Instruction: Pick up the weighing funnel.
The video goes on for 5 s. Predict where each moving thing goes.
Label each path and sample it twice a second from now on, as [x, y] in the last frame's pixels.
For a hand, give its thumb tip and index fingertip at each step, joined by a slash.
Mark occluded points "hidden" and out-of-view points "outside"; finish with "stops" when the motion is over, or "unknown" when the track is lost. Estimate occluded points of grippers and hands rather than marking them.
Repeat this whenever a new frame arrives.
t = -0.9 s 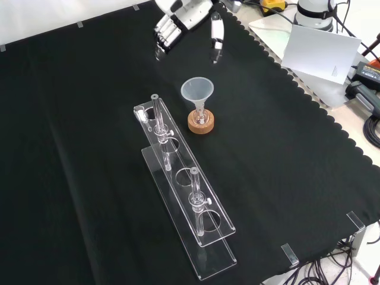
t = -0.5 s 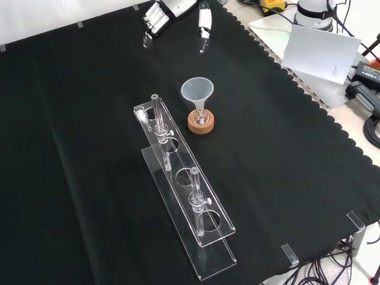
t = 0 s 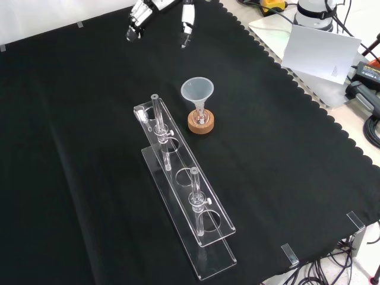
white five-fingered robot hand: [183, 47]/[130, 40] [169, 53]/[121, 48] [157, 61]/[115, 59] [154, 78]/[115, 79] [153, 92]/[116, 94] [157, 99]/[120, 101] [162, 104]/[125, 106] [163, 107]/[126, 112] [160, 108]/[123, 115] [159, 109]/[123, 116] [159, 111]/[125, 118]

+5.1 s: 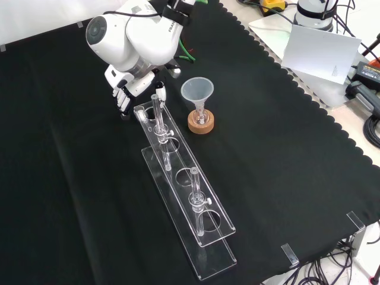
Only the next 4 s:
small clear glass weighing funnel: [144, 118] [145, 117] [147, 116] [146, 116] [146, 116] [146, 116] [145, 116] [142, 105] [140, 92]
white five-fingered robot hand: [160, 111]/[125, 119] [158, 111]/[130, 117] [157, 111]/[134, 116] [156, 111]/[134, 117] [156, 111]/[133, 117] [156, 112]/[134, 117] [156, 112]/[136, 116] [153, 103]/[134, 105] [151, 90]/[130, 91]

